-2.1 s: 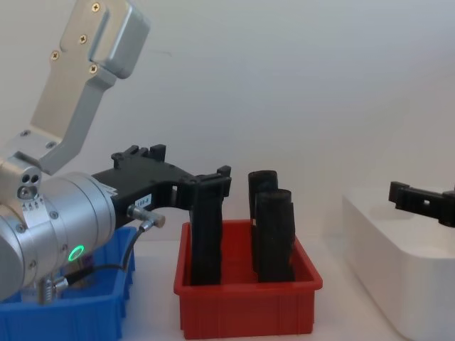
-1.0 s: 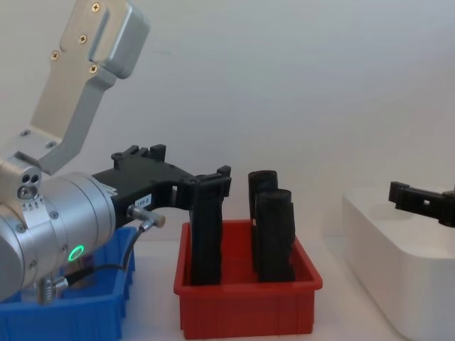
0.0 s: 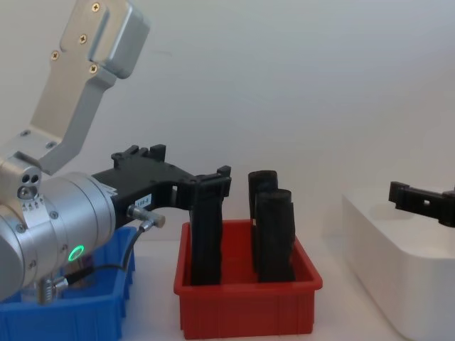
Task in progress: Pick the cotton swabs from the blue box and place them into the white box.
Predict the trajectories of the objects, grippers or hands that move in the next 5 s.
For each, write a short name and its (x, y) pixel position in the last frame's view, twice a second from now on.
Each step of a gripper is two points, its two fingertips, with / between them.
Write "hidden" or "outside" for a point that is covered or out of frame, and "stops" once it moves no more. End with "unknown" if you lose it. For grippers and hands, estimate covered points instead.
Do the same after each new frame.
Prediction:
cotton swab jar with blue label: (41, 287) (41, 287) (41, 287) (41, 287) (41, 287) (41, 287) (41, 287) (41, 287) (42, 283) (64, 257) (99, 218)
left gripper: (225, 180)/(159, 155) (218, 181)/(153, 157) (182, 186)/(117, 168) (147, 200)/(82, 187) (117, 217)/(53, 208) (95, 235)/(31, 229) (83, 251)/(21, 247) (74, 261)/(24, 258) (69, 260)/(33, 258) (89, 232)/(57, 230) (123, 189)/(93, 187)

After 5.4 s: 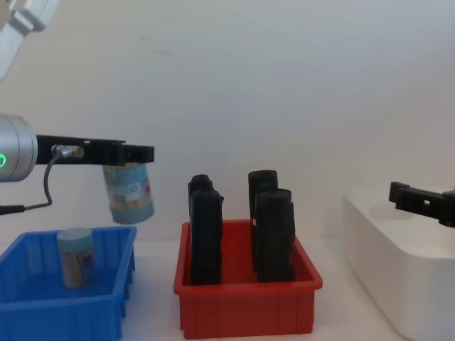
cotton swab jar with blue label: (127, 187) (161, 175) (190, 165) (196, 163) stops
left gripper: (150, 154)/(122, 153) (185, 140)/(158, 138) (215, 127)/(188, 125) (222, 124)/(195, 123) stops
right gripper: (395, 193)/(454, 181) (395, 193)/(454, 181) (392, 193)/(453, 182) (370, 196)/(433, 187) (308, 207)/(366, 191) (235, 212)/(292, 189) (204, 200)/(260, 174) (203, 194)/(258, 168) (198, 191)/(248, 168) (190, 187)/(234, 168) (183, 184)/(220, 168)

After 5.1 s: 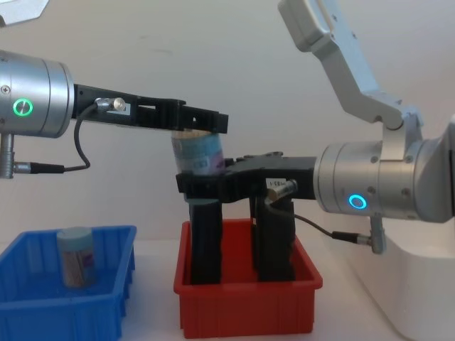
cotton swab jar with blue label: (198, 163) (195, 162) (195, 161) (219, 163) (291, 163) (349, 163) hidden hidden hidden hidden hidden
left gripper: (224, 124)/(197, 122) (224, 124)/(192, 120) (230, 124)/(181, 114) (230, 124)/(181, 114) (230, 124)/(181, 114) (230, 124)/(181, 114) (230, 124)/(181, 114) (230, 124)/(181, 114) (230, 124)/(181, 114) (230, 127)/(180, 116) (229, 140)/(177, 130)
right gripper: (181, 183)/(217, 168) (177, 181)/(211, 168) (176, 180)/(211, 166) (200, 182)/(235, 169) (272, 182)/(306, 171) (329, 182)/(363, 172) outside outside outside outside (445, 200)/(454, 190)

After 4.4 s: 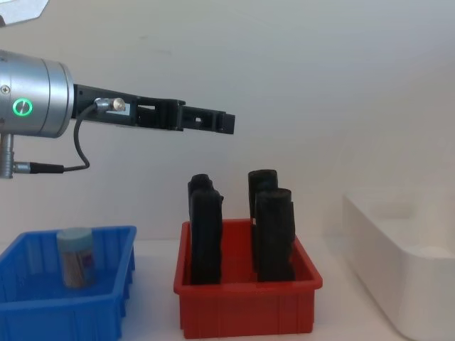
left gripper: (230, 124)/(181, 114) (229, 137)/(178, 127) (226, 161)/(168, 145) (225, 176)/(162, 153) stops
right gripper: outside (448, 200)/(454, 190) (417, 196)/(454, 185) (394, 191)/(454, 180) (392, 190)/(454, 179) (392, 190)/(454, 179) (391, 192)/(454, 179) (360, 204)/(420, 187) (331, 209)/(385, 192) (301, 213)/(350, 197) (280, 214)/(327, 197)

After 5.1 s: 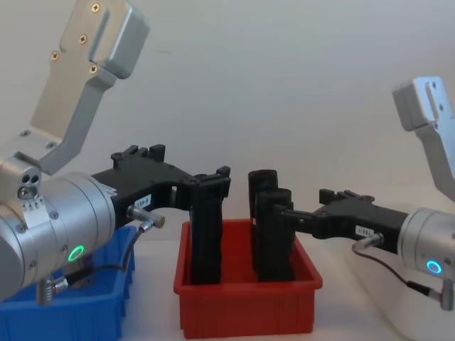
black garbage bag roll: (274, 244) (274, 244) (274, 244) (274, 244) (274, 244) (273, 244) (277, 239) (291, 209) (324, 169) (353, 146) hidden
right gripper: (277, 213)/(324, 197) (273, 212)/(323, 196) (272, 215)/(321, 200) (263, 214)/(307, 202) (257, 212)/(290, 204) (259, 209)/(283, 203) (264, 202)/(288, 197) (282, 172)/(306, 168) (316, 134)/(339, 127) (342, 113)/(367, 104) outside

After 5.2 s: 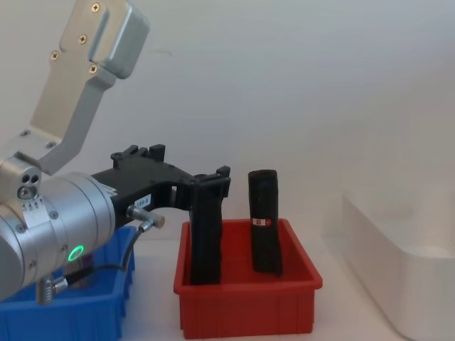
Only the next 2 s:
black garbage bag roll: hidden hidden (398, 261) (394, 257) (387, 252)

